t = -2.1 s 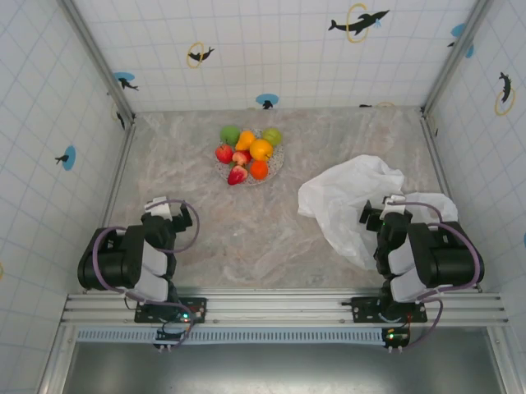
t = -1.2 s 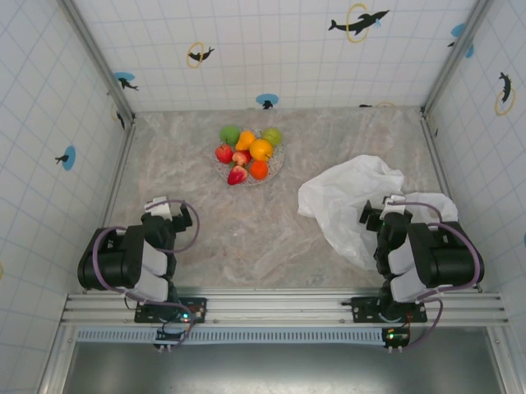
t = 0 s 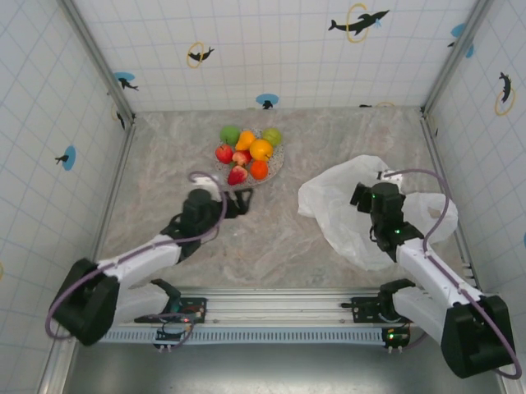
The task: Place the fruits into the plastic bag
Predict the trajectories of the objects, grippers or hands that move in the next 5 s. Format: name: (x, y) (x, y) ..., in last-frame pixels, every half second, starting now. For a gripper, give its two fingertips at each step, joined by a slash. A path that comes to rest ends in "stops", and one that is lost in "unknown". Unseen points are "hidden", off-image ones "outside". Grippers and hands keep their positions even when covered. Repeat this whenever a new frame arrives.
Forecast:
white plastic bag: (370, 210) (370, 210) (377, 192) (381, 166) (363, 168) (345, 170) (342, 172) (339, 174) (332, 184) (327, 199) (330, 199)
robot's left gripper: (228, 192)/(250, 190) (281, 200)/(303, 204) (271, 205)/(294, 209) (251, 185)/(277, 189) (225, 189)/(254, 190) (244, 210)/(270, 213) (291, 225)/(317, 235) (323, 226)/(335, 234) (303, 225)/(303, 225) (284, 213)/(284, 213) (286, 215)/(286, 215)
robot's right gripper: (360, 184)/(388, 191) (381, 170)/(410, 179) (384, 173)/(389, 174) (407, 74)/(407, 74) (323, 199)/(331, 198) (316, 174)/(345, 171) (347, 165)/(375, 167) (355, 171)/(384, 173) (333, 180)/(360, 165) (309, 211)/(328, 184) (324, 205)/(335, 193)

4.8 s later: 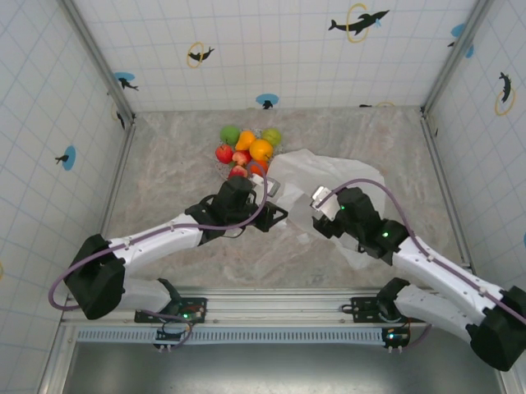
white plastic bag: (329, 199) (332, 199) (338, 194) (331, 186) (325, 180) (327, 180) (330, 183) (328, 193) (327, 196) (330, 194) (333, 192)
robot's left gripper: (286, 214)/(286, 214) (288, 205)/(288, 205) (275, 173)/(296, 178) (259, 223)/(280, 227) (279, 203)/(299, 202) (300, 192)/(300, 192) (285, 212)/(288, 213) (280, 205)/(303, 217) (287, 206)/(311, 226) (312, 197)/(326, 212) (302, 172)/(302, 172)
robot's right gripper: (314, 216)/(333, 193) (333, 193)/(333, 193) (346, 178)/(346, 178) (338, 166)/(338, 166) (342, 156)/(342, 156) (355, 156)/(355, 156) (369, 143)/(369, 143) (348, 160)/(348, 160) (343, 164)/(343, 164) (342, 165)/(342, 165) (365, 167)/(365, 167)

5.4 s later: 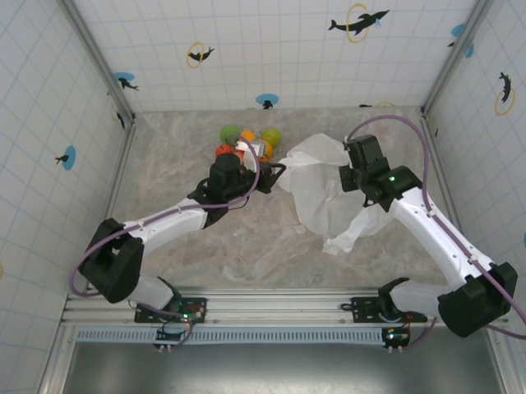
white plastic bag: (336, 190) (342, 187) (345, 186) (344, 184) (344, 183) (344, 182) (344, 183) (336, 183) (327, 188) stops
red strawberry: hidden hidden hidden hidden (238, 174) (238, 174) (235, 183) (267, 207) (300, 208) (313, 200) (324, 199)
robot's left gripper: (284, 167)/(284, 167) (275, 170)/(280, 170) (250, 167)/(267, 168) (223, 175)/(248, 175) (219, 170)/(242, 175) (226, 173)/(245, 177) (227, 179)/(242, 181) (267, 213)/(278, 222) (296, 202)/(308, 215) (310, 186)/(324, 196) (310, 189)/(329, 202)
robot's right gripper: (354, 169)/(354, 169) (354, 173)/(354, 173) (347, 175)/(347, 175) (348, 168)/(348, 168) (346, 167)/(346, 167) (346, 167)/(346, 167) (346, 168)/(346, 168) (343, 160)/(343, 160) (335, 165)/(335, 165) (322, 180)/(322, 180) (325, 176)/(325, 176)

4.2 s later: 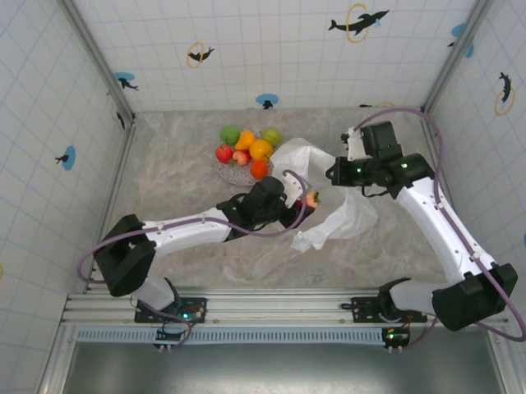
white plastic bag: (325, 192) (327, 191) (330, 191) (339, 193) (338, 190) stops
red strawberry: (307, 201) (317, 200) (328, 198) (342, 196) (343, 193) stops
small orange tangerine: (259, 170) (259, 170) (259, 170) (259, 170) (259, 170) (259, 170) hidden hidden (252, 177) (271, 205) (291, 226)
robot's left gripper: (300, 198)/(312, 210) (311, 191)/(325, 201) (308, 186)/(328, 199) (288, 188)/(306, 201) (244, 175)/(264, 179) (243, 174)/(267, 175) (250, 170)/(270, 173) (255, 170)/(268, 172) (247, 177)/(259, 177) (255, 204)/(267, 208) (292, 222)/(302, 231)
robot's right gripper: (327, 174)/(327, 174) (323, 180)/(323, 180) (328, 176)/(328, 176) (338, 183)/(338, 183) (337, 178)/(337, 178) (336, 178)/(336, 178) (336, 179)/(336, 179) (336, 179)/(336, 179) (336, 178)/(336, 178) stops

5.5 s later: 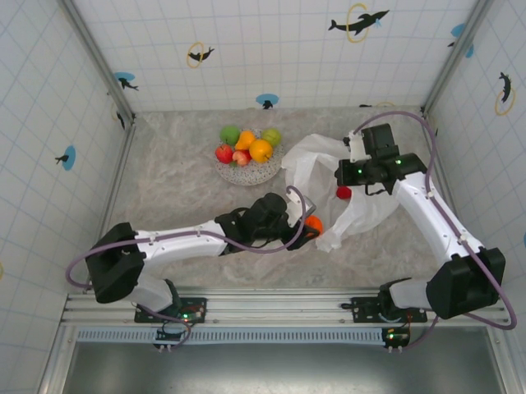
white plastic bag: (339, 190) (339, 195) (325, 191) (329, 192) (332, 192) stops
red strawberry: (344, 190) (344, 196) (328, 200) hidden hidden hidden (344, 202) stops
small orange tangerine: (311, 227) (310, 208) (324, 193) (321, 193) (322, 193) (324, 191) (327, 190) (326, 188) stops
robot's left gripper: (309, 223)/(318, 234) (307, 205)/(316, 214) (319, 190)/(329, 199) (322, 189)/(337, 199) (313, 182)/(331, 193) (297, 188)/(312, 202) (233, 167)/(256, 169) (208, 153)/(228, 148) (214, 145)/(232, 139) (216, 149)/(231, 145) (216, 151)/(232, 147)
robot's right gripper: (336, 175)/(336, 175) (337, 181)/(337, 181) (328, 179)/(328, 179) (324, 174)/(324, 174) (334, 178)/(334, 178) (341, 183)/(341, 183) (336, 178)/(336, 178) (331, 177)/(331, 177) stops

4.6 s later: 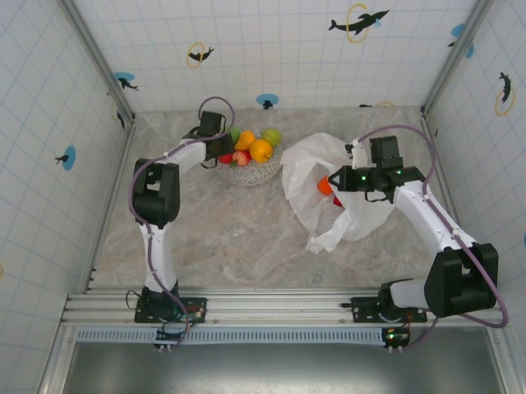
red apple: (224, 154) (224, 154) (224, 155) (222, 156) (245, 174) (268, 191) (291, 205) (314, 191) (323, 188) (334, 190) (336, 196)
robot's left gripper: (216, 150)/(231, 146) (216, 151)/(232, 147) (216, 153)/(232, 149) (215, 153)/(228, 150) (205, 135)/(218, 131) (242, 167)/(254, 165) (286, 201)/(297, 204) (311, 183)/(323, 186) (327, 183)/(338, 184) (330, 184)/(346, 185) (314, 186)/(331, 192)
robot's right gripper: (328, 180)/(328, 180) (329, 180)/(329, 180) (329, 180)/(329, 180) (329, 180)/(329, 180) (330, 179)/(330, 179) (328, 175)/(328, 175) (325, 173)/(325, 173) (327, 171)/(327, 171) (326, 164)/(326, 164) (335, 165)/(335, 165) (342, 171)/(342, 171)

